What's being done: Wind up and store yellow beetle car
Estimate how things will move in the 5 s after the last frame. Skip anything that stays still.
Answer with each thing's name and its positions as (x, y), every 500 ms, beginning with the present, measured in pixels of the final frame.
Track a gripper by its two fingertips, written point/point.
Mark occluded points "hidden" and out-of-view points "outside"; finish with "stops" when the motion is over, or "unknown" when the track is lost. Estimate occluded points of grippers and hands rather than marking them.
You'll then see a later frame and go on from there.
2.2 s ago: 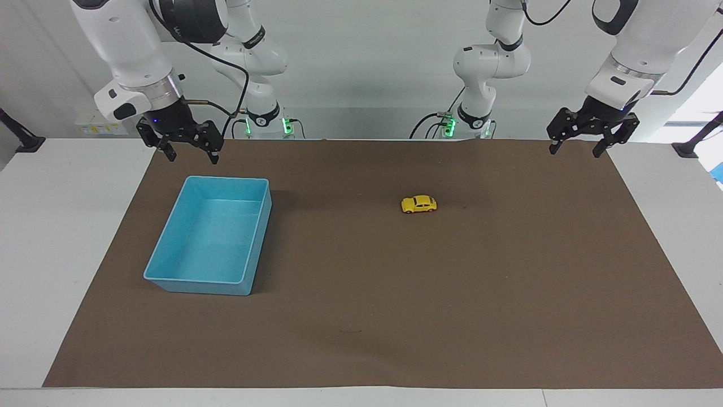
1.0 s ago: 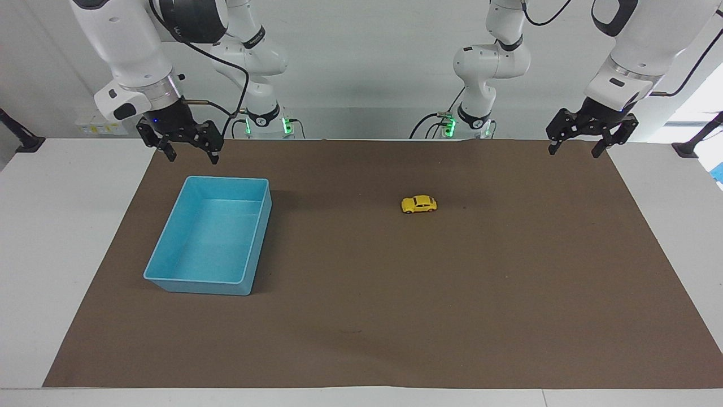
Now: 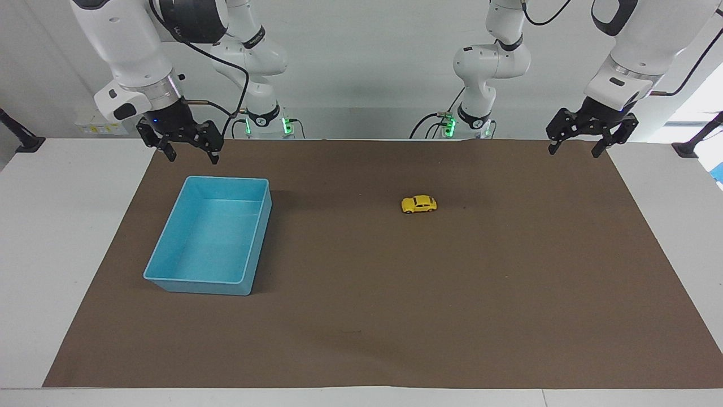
robot's left gripper: (555, 152)/(595, 154) (555, 152)/(595, 154) (554, 151)/(594, 154) (550, 149)/(589, 149) (549, 154)/(573, 138) (554, 153)/(557, 127) (514, 154)/(507, 125) (483, 173)/(472, 145) (458, 186)/(444, 160) (437, 199)/(423, 175) (419, 209)/(405, 187)

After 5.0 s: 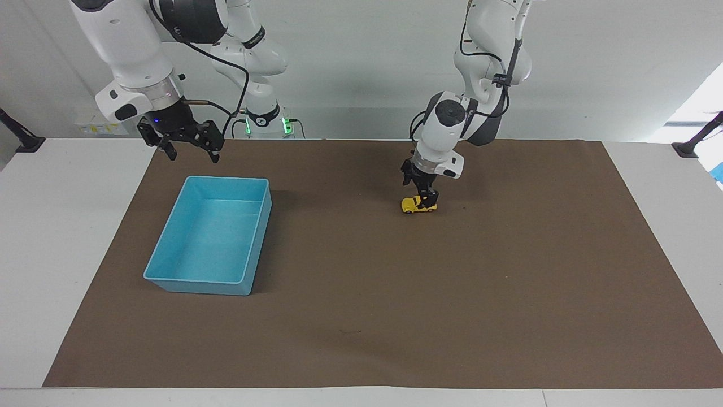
yellow beetle toy car: (419, 205) (417, 203) (418, 203) (419, 201) (421, 200) (437, 199) (449, 198) (455, 198) (442, 200) (382, 209) (297, 222)
robot's left gripper: (420, 208)/(406, 187) (416, 208)/(403, 186) (417, 207)/(409, 195) (416, 205)/(410, 195) (421, 204)/(415, 195) (436, 204)/(430, 194) (449, 204)/(442, 194) (456, 204)/(449, 194) (469, 209)/(453, 189) (479, 208)/(461, 185) (483, 210)/(464, 187)

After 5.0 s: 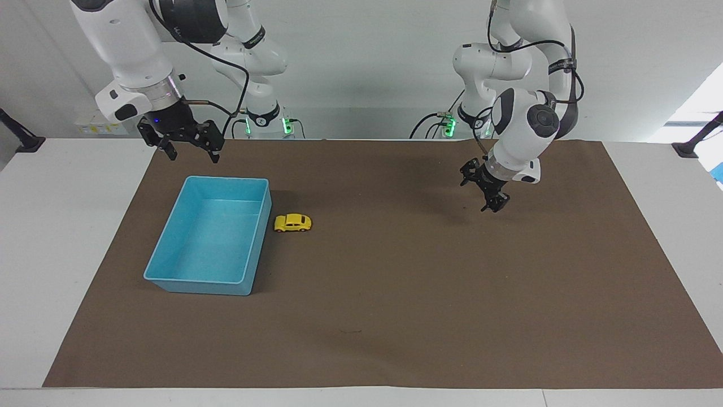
yellow beetle toy car: (293, 223) (293, 223) (293, 223) (293, 223) (293, 223) (293, 223) (293, 223) (294, 225) (294, 225) (291, 216) (287, 202)
robot's left gripper: (483, 210)/(464, 187) (483, 211)/(464, 187) (490, 215)/(474, 189) (511, 215)/(502, 188) (532, 212)/(540, 189) (540, 206)/(564, 192) (548, 189)/(583, 185) (555, 158)/(594, 157) (555, 144)/(595, 144) (553, 140)/(593, 140) (555, 134)/(595, 135)
robot's right gripper: (175, 157)/(214, 160) (189, 161)/(225, 166) (219, 170)/(250, 180) (239, 179)/(262, 197) (265, 192)/(277, 215) (285, 203)/(288, 229) (291, 212)/(293, 236) (294, 218)/(296, 240) (297, 220)/(299, 233) (293, 204)/(294, 219) (291, 195)/(295, 210)

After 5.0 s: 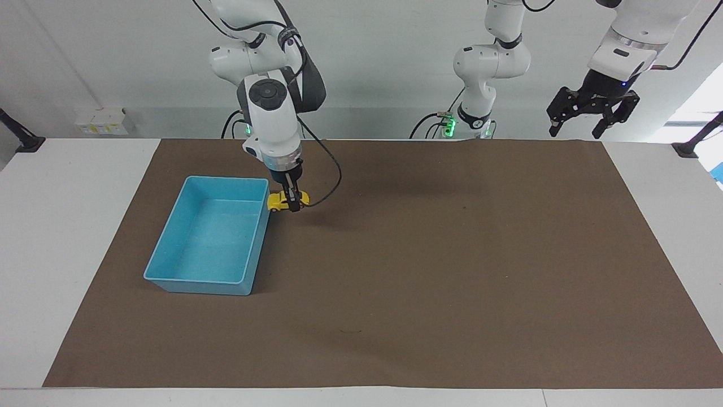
yellow beetle toy car: (288, 201) (271, 207) (235, 213) (211, 216) (205, 218) (206, 221) (210, 223) (221, 227) stops
robot's right gripper: (291, 195)/(295, 210) (273, 199)/(281, 212) (238, 205)/(251, 215) (211, 207)/(227, 212) (202, 212)/(220, 214) (203, 216)/(221, 215) (210, 219)/(227, 219) (214, 223)/(234, 222) (193, 219)/(226, 217) (179, 204)/(215, 207) (185, 184)/(221, 187)

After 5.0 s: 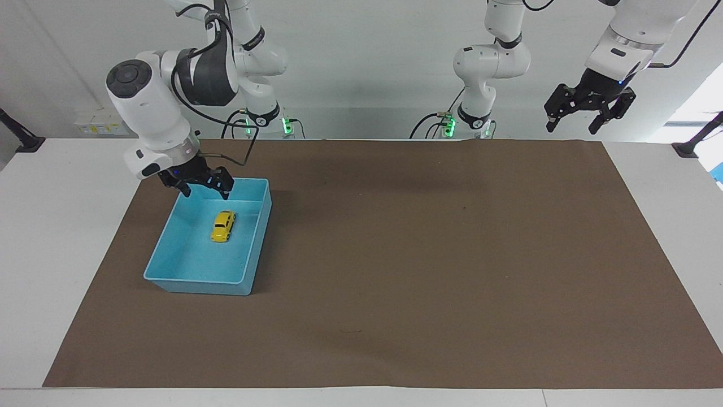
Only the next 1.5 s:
robot's right gripper: (184, 183)/(221, 186) (172, 154)/(211, 157) (171, 150)/(210, 154) (168, 156)/(208, 159)

